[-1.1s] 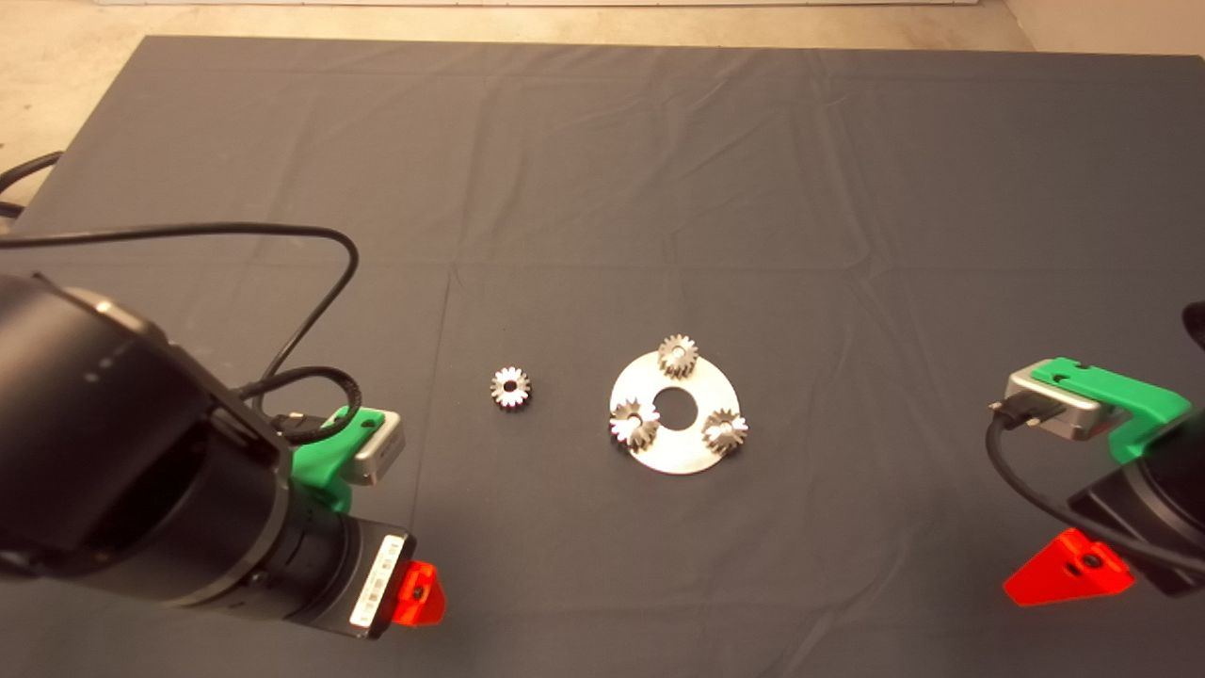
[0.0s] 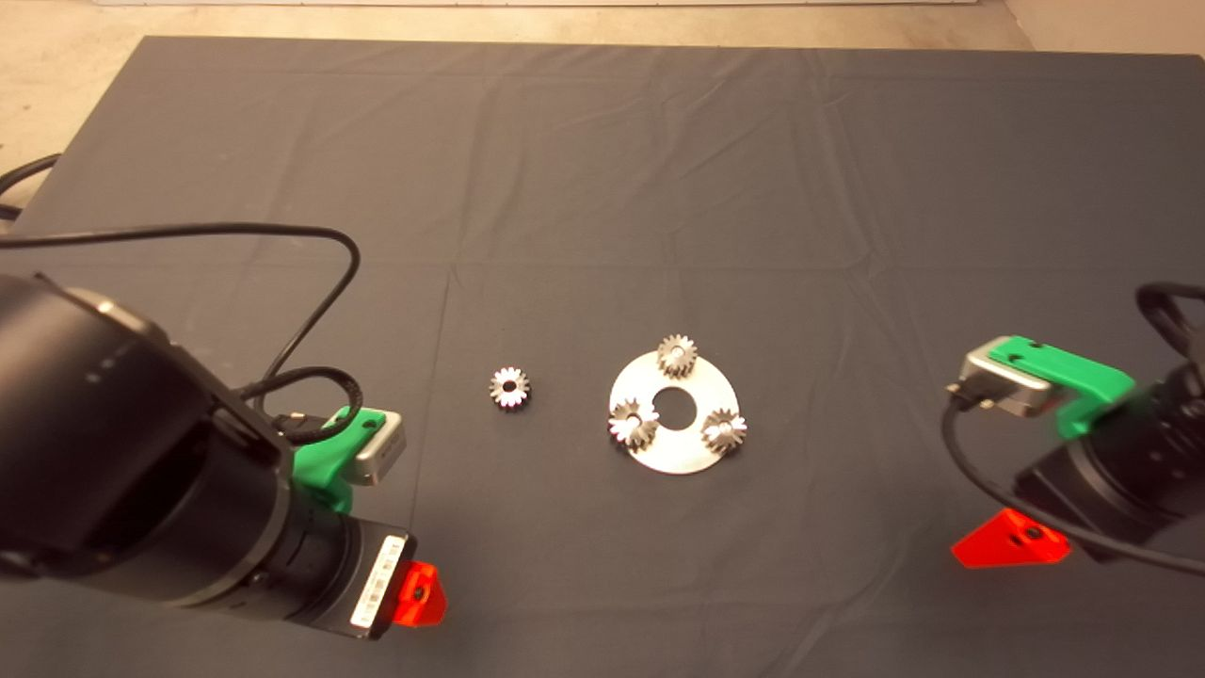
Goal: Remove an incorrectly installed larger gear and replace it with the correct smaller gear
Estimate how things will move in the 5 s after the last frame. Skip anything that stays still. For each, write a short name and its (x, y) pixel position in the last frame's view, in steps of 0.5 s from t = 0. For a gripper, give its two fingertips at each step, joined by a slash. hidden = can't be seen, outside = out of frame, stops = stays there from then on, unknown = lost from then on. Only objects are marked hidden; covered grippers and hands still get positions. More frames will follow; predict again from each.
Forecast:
robot's right gripper: (953, 548)/(1031, 484) (755, 450)/(822, 389) (665, 469)/(729, 402) (626, 473)/(686, 405) (613, 464)/(668, 395) (604, 466)/(659, 399) (606, 458)/(662, 395) (605, 458)/(660, 400) (608, 462)/(657, 410) (611, 456)/(654, 411) (614, 449)/(649, 409)

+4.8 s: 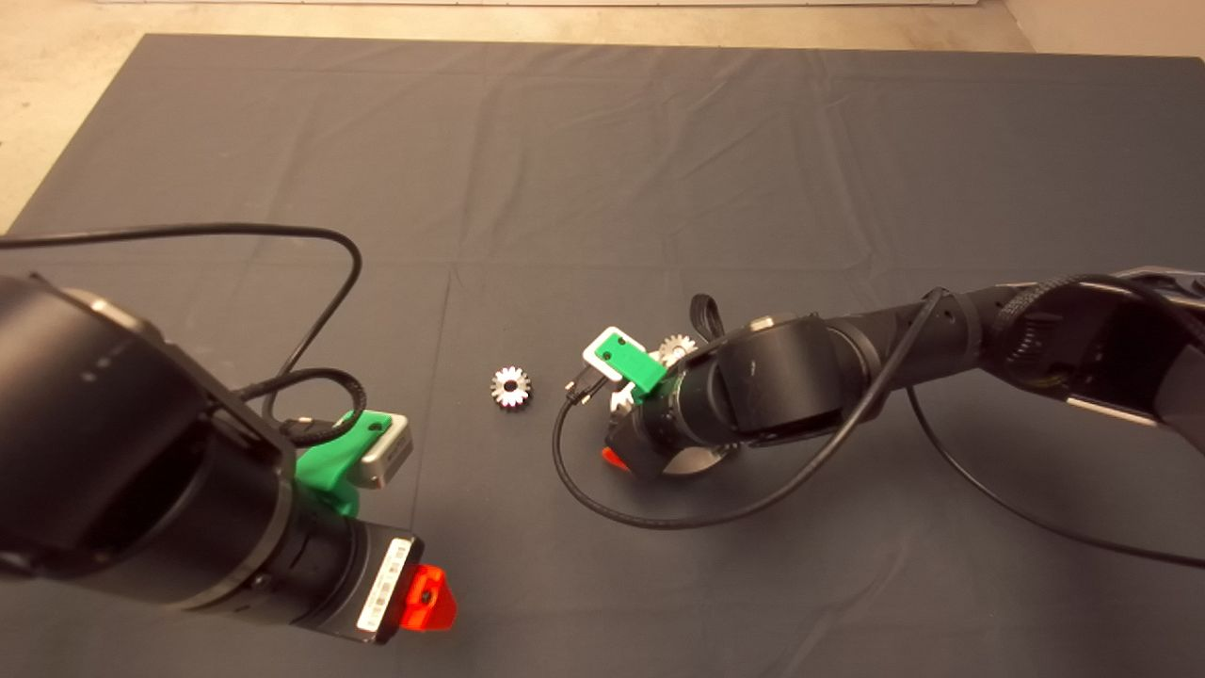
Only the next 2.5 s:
robot's left gripper: (316, 593)/(440, 614) (319, 589)/(440, 619) (353, 529)/(466, 556) (379, 479)/(484, 506) (398, 433)/(495, 462) (411, 406)/(504, 434)
robot's right gripper: (612, 450)/(651, 408) (616, 446)/(647, 410) (619, 442)/(646, 410) (620, 441)/(646, 410) (620, 411)/(647, 379) (650, 350)/(680, 318)

